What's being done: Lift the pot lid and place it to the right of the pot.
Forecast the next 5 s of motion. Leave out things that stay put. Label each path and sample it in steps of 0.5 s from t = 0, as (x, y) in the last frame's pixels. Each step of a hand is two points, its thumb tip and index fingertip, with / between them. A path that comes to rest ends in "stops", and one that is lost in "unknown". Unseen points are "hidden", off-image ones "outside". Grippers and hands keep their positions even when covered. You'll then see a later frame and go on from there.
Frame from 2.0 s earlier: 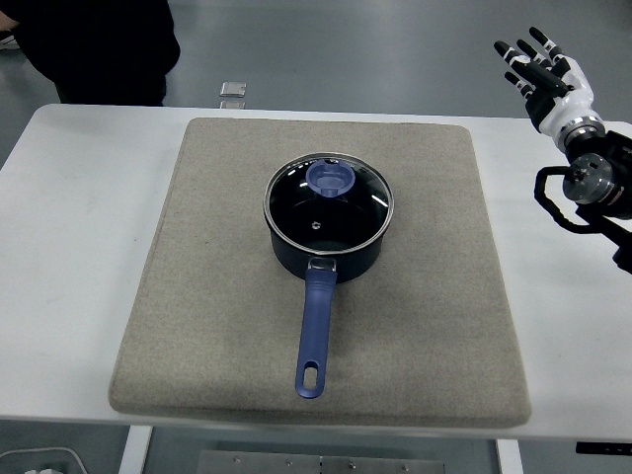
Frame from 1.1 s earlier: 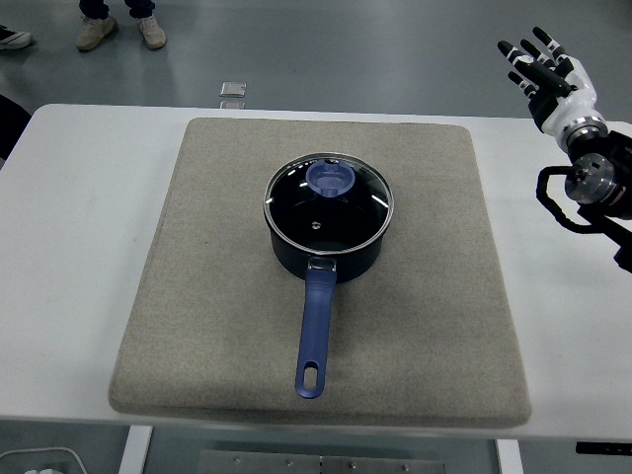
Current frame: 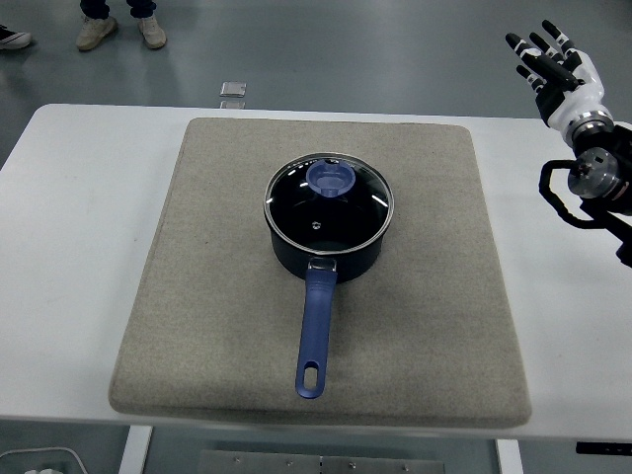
white and black robot hand: (508, 37)/(545, 23) (508, 38)/(544, 25) (520, 36)/(561, 16) (540, 24)/(585, 2) (524, 16)/(564, 0) (498, 12)/(518, 0) (457, 47)/(445, 1) (424, 99)/(384, 26) (407, 136)/(349, 69) (387, 153)/(318, 95) (376, 180)/(304, 130)

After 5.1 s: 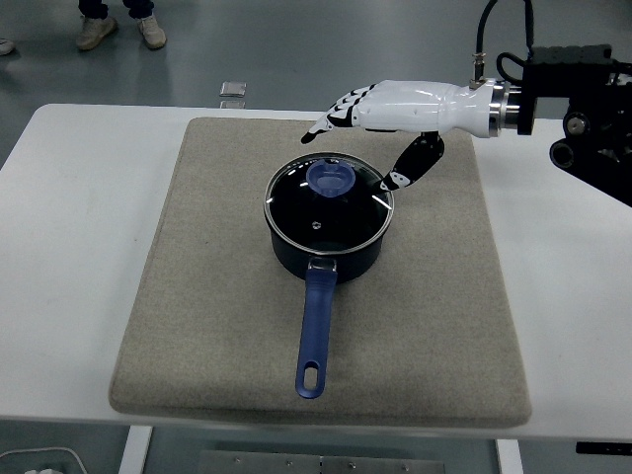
white and black robot hand: (374, 190)/(302, 141) (370, 198)/(299, 150) (372, 201)/(302, 157) (369, 202)/(297, 161) (360, 205)/(286, 165) (360, 201)/(289, 163) (350, 202)/(288, 171) (345, 204)/(288, 176) (344, 205)/(288, 179) stops

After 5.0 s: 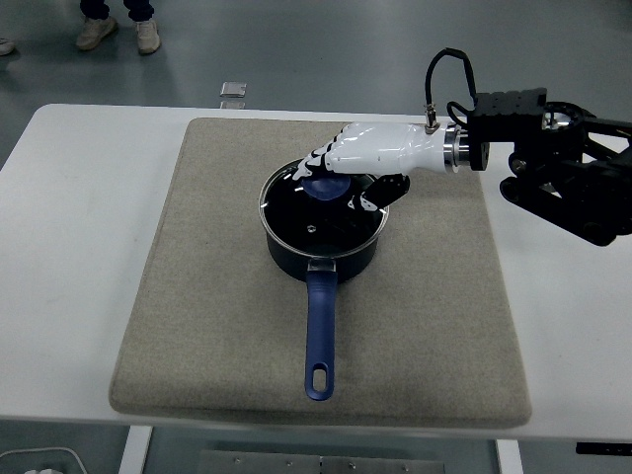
glass lid with blue knob: (324, 206) (321, 201) (318, 196) (339, 160) (390, 124) (433, 129) (466, 150) (473, 174) (466, 189) (463, 198) (464, 195)
white and black robot hand: (344, 205)/(288, 182) (341, 200)/(285, 174) (339, 194)/(283, 166) (358, 156)/(309, 131) (401, 117)/(363, 92) (442, 122)/(407, 98) (474, 144)/(439, 121) (481, 167)/(446, 145) (474, 183)/(439, 161) (473, 192)/(437, 169) (475, 190)/(440, 165)

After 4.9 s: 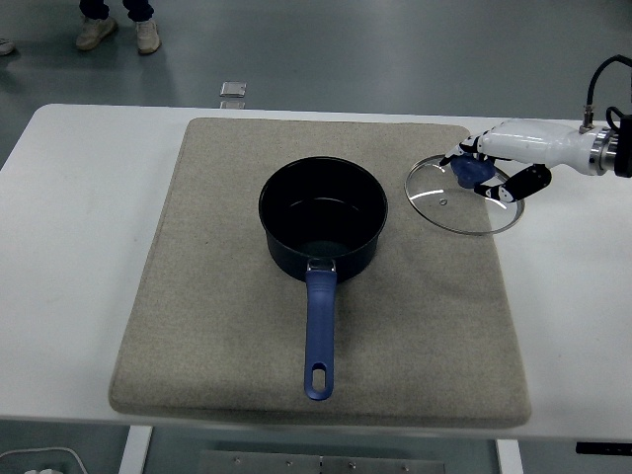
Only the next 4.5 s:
glass lid with blue knob: (464, 194) (464, 201) (463, 217) (457, 219) stops
white and black robot hand: (475, 189)/(439, 164) (474, 197)/(441, 171) (474, 213)/(442, 186) (478, 226)/(442, 178) (481, 226)/(442, 169) (496, 163)/(456, 102) outside outside (512, 8)/(548, 0) (513, 8)/(553, 0)

